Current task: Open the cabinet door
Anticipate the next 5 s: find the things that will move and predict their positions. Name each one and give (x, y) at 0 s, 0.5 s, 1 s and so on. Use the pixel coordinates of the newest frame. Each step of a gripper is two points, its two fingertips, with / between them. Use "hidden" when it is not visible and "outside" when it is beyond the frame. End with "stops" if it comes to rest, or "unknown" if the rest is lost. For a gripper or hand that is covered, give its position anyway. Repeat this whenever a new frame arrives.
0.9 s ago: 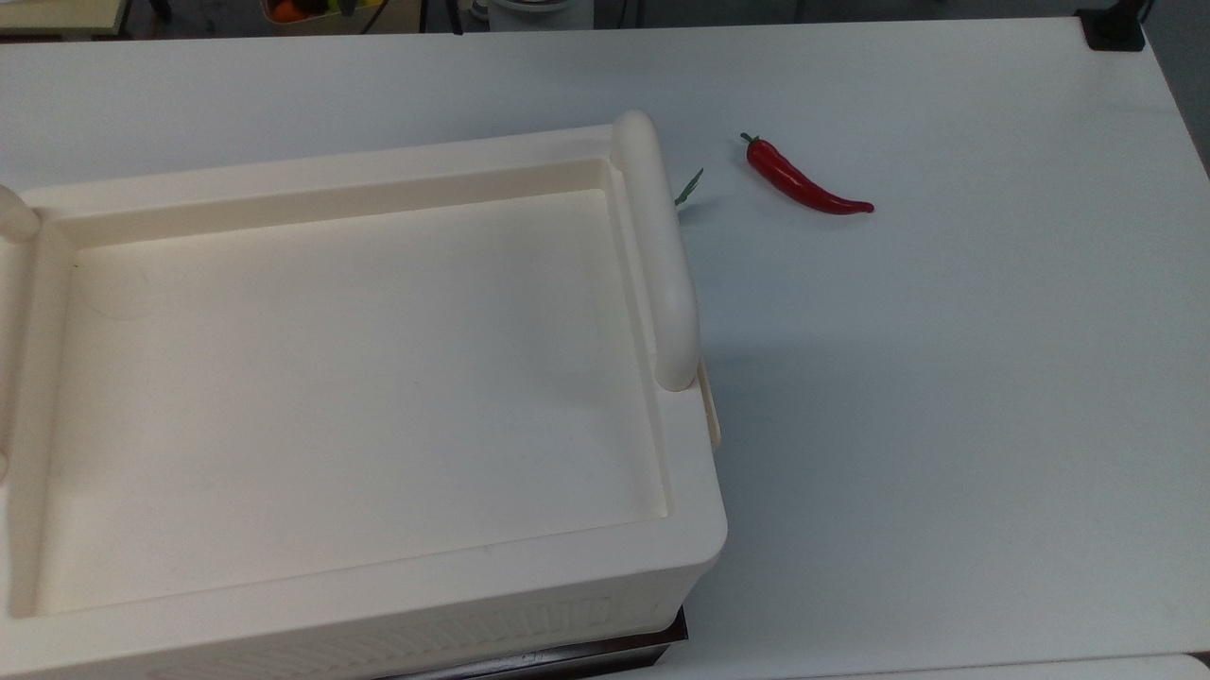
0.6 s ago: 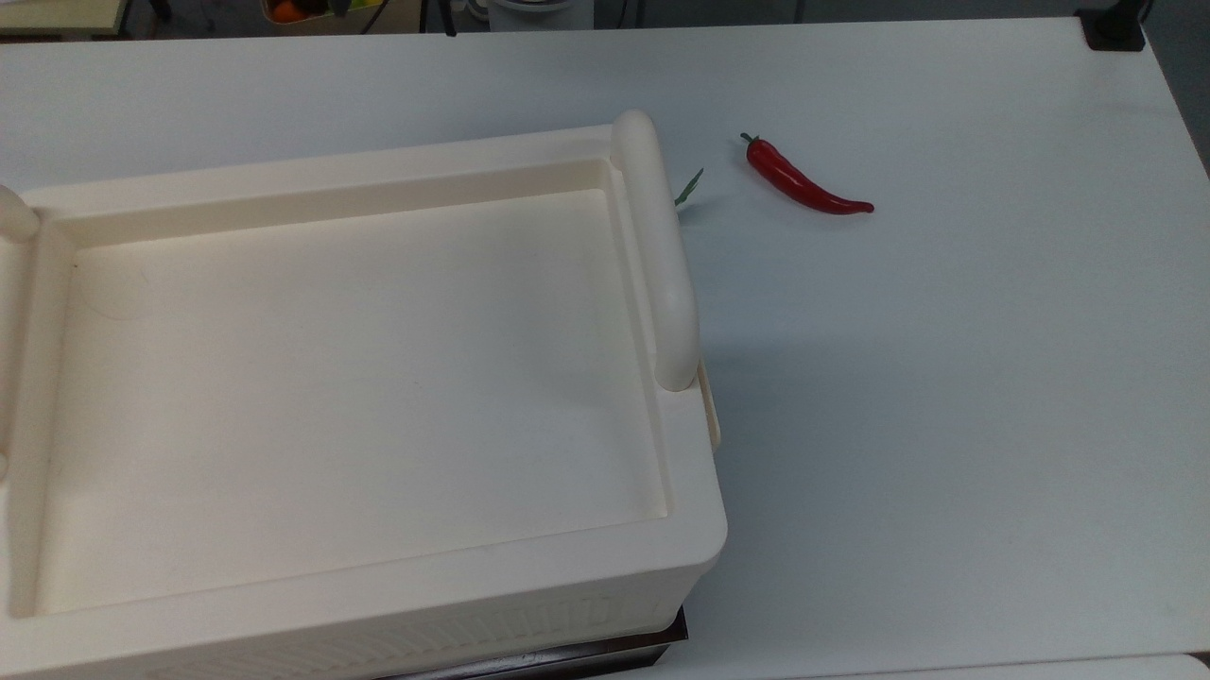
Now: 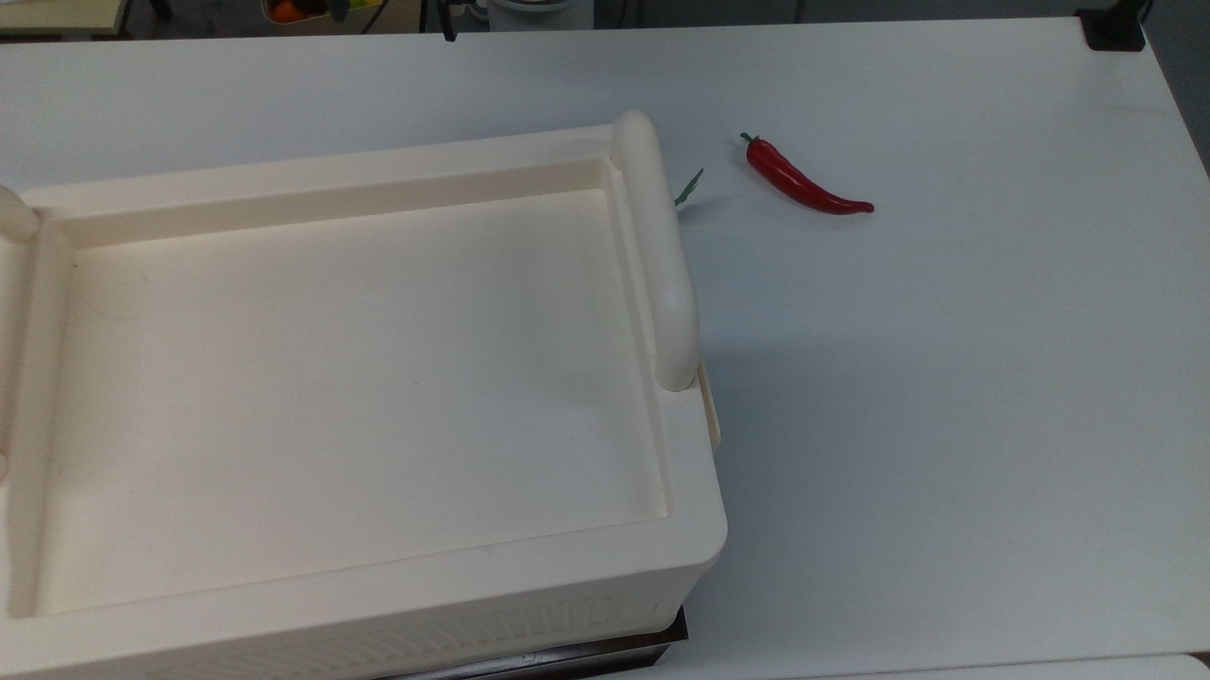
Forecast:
cream cabinet door: hidden hidden hidden hidden hidden hidden hidden hidden (325, 166) (246, 138) (185, 127)
gripper: (350, 24)/(450, 38) (349, 27)/(449, 41) (358, 44)/(439, 48) (387, 100)/(483, 87) (486, 210)/(571, 195) (535, 235)/(568, 229) (545, 231)/(563, 228) (522, 170)/(539, 166) (382, 82)/(437, 70) (261, 23)/(363, 4) outside

